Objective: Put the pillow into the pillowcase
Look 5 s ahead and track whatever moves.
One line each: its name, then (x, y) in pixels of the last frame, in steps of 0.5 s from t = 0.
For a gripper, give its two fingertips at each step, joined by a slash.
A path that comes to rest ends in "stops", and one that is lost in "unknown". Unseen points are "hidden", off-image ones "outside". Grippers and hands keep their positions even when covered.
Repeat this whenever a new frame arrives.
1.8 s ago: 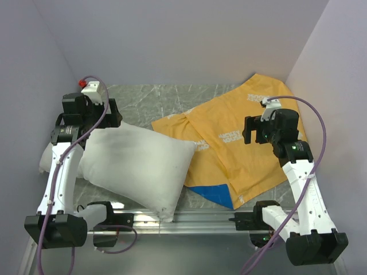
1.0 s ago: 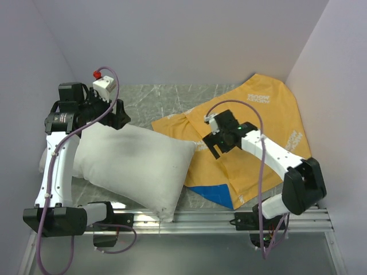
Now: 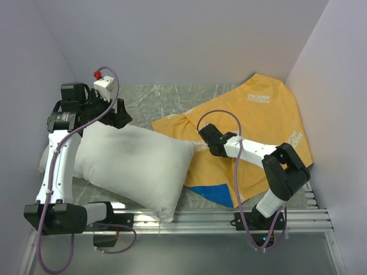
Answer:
white pillow: (122, 160) (122, 161) (122, 162) (120, 156) (140, 161) (163, 149) (160, 140) (158, 135) (156, 130) stops
orange pillowcase: (241, 140) (241, 140) (241, 139) (241, 139) (242, 135) (245, 140) (248, 134) (244, 135) (241, 136) stops
robot's left gripper: (115, 111)/(132, 119) (139, 117)/(146, 135) (158, 160)/(152, 180) (157, 156)/(157, 156) (176, 157)/(176, 157) (199, 134)/(199, 134) (199, 117)/(199, 117) (189, 114)/(190, 114) (194, 114)/(194, 115) (192, 113)/(192, 113) (195, 112)/(195, 112)
robot's right gripper: (231, 149)/(234, 146) (232, 140)/(232, 140) (225, 146)/(225, 146) (224, 144)/(224, 144) (222, 131)/(222, 131) (221, 134)/(221, 134) (224, 134)/(224, 134) (229, 132)/(229, 132) (220, 137)/(220, 137) (217, 137)/(217, 137) (214, 134)/(214, 134)

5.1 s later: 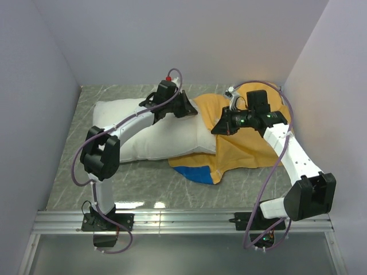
white pillow: (156, 129) (157, 131) (158, 132) (159, 134) (168, 127) (171, 125) (168, 124) (171, 125) (170, 147) stops
orange pillowcase: (241, 134) (244, 134) (247, 134) (250, 134) (250, 126) (250, 124) (248, 122) (251, 147) (235, 169) stops
robot's left gripper: (197, 113)/(197, 113) (206, 108)/(206, 108) (170, 109)/(184, 111) (180, 142)/(183, 163) (196, 132)/(196, 133) (196, 130)/(196, 130) (194, 125)/(194, 125) (189, 130)/(189, 130) (180, 171)/(180, 173) (177, 165)/(177, 170) (162, 112)/(167, 127)
robot's right gripper: (211, 132)/(211, 132) (209, 121)/(209, 121) (213, 130)/(213, 130) (208, 132)/(216, 132) (236, 145)/(251, 144) (231, 157)/(245, 154) (217, 147)/(217, 147) (192, 150)/(192, 150) (203, 116)/(214, 112) (211, 130)/(220, 129) (213, 125)/(213, 125)

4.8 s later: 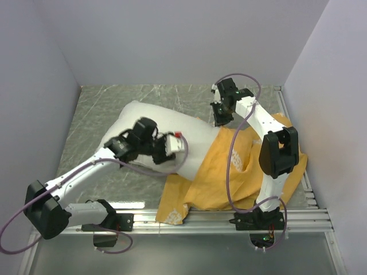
white pillow: (169, 146) (168, 152) (165, 158) (165, 164) (164, 169) (163, 174) (162, 169) (164, 167) (160, 163) (152, 152) (153, 152)
orange pillowcase: (236, 171) (235, 168) (234, 167) (235, 169) (236, 171) (236, 172) (234, 163) (234, 161) (225, 142) (213, 127) (219, 128)
robot's left gripper: (173, 147)/(174, 158) (167, 110)/(172, 128) (172, 134)/(172, 134) (171, 157)/(171, 157) (172, 162)/(172, 162) (171, 161)/(171, 161) (172, 160)/(172, 160) (174, 158)/(174, 158) (186, 146)/(186, 146) (164, 127)/(164, 127) (165, 125)/(165, 125)
robot's right gripper: (216, 127)/(216, 127) (202, 125)/(202, 125) (200, 130)/(201, 128) (203, 122)/(216, 116) (194, 145)/(205, 142) (193, 140)/(193, 140) (185, 134)/(187, 133) (181, 127)/(181, 127) (155, 115)/(155, 115) (163, 99)/(176, 101) (183, 111)/(197, 103)

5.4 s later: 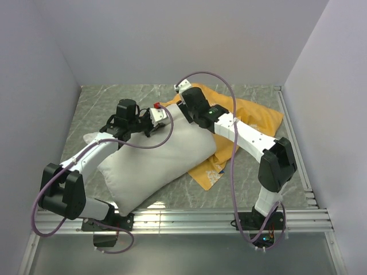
white pillow: (154, 155) (154, 155) (155, 157) (156, 154) (161, 148) (167, 133) (167, 121) (162, 121) (163, 121) (167, 128) (169, 143)
orange pillowcase: (225, 128) (224, 130) (221, 145) (218, 160) (218, 154) (223, 133) (223, 119) (220, 116) (222, 115) (227, 125) (228, 144)
robot's left gripper: (165, 125)/(165, 125) (165, 123)/(165, 123) (166, 123)/(166, 123) (145, 115)/(156, 125) (156, 156)/(158, 178) (176, 140)/(176, 140) (171, 127)/(171, 127) (168, 127)/(168, 127) (172, 126)/(172, 126) (178, 117)/(178, 117) (176, 148)/(176, 148)
robot's right gripper: (191, 113)/(199, 107) (197, 109)/(197, 109) (165, 136)/(165, 136) (176, 138)/(176, 138) (170, 121)/(170, 121) (205, 100)/(221, 98) (241, 138)/(254, 139) (199, 158)/(214, 155) (191, 157)/(191, 157) (167, 157)/(167, 157) (180, 134)/(186, 129)

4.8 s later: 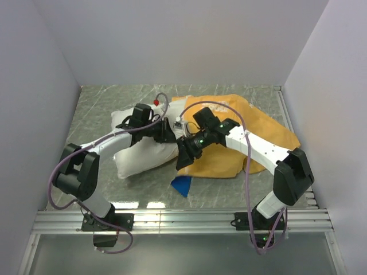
white pillow: (170, 137) (167, 152) (165, 160) (163, 167) (158, 141) (166, 161) (166, 158) stops
orange pillowcase: (231, 136) (225, 154) (227, 163) (229, 168) (224, 150) (231, 151) (233, 150) stops
robot's left gripper: (178, 141)/(179, 141) (172, 159)/(175, 167) (146, 112)/(158, 127) (155, 132)/(158, 141) (161, 117)/(161, 117) (169, 170)/(169, 170) (170, 168)/(170, 168) (171, 166)/(171, 166) stops
robot's right gripper: (177, 167)/(181, 163) (187, 107)/(199, 103) (192, 134)/(192, 134) (191, 135)/(191, 135) (192, 123)/(192, 123) (200, 125)/(214, 110) (178, 133)/(190, 122) (176, 128)/(186, 115) (172, 135)/(174, 131) (167, 122)/(167, 122) (173, 130)/(173, 129)

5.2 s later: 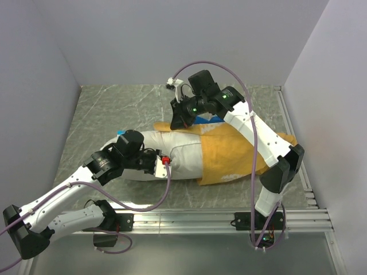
white pillow: (166, 155) (166, 160) (165, 170) (157, 167) (152, 165) (153, 165) (153, 164) (154, 163) (154, 163) (154, 162) (154, 159)
orange pillowcase: (234, 149) (220, 129) (217, 129) (219, 130) (221, 130) (221, 129) (221, 129) (220, 129) (216, 139) (215, 149) (213, 150)
robot's left gripper: (172, 163)/(172, 163) (183, 146)/(183, 146) (165, 147)/(165, 147) (146, 121)/(154, 129) (140, 128)/(153, 135) (142, 142)/(155, 145) (140, 142)/(153, 143) (155, 141)/(155, 140) (157, 139)/(157, 139) (130, 124)/(139, 118) (141, 157)/(147, 177)
robot's right gripper: (170, 128)/(170, 128) (140, 107)/(140, 107) (138, 113)/(144, 115) (184, 100)/(195, 95) (184, 129)/(192, 121) (178, 134)/(188, 122) (186, 126)/(189, 121) (172, 129)/(172, 129) (161, 150)/(161, 150) (160, 138)/(160, 138) (163, 134)/(163, 134)

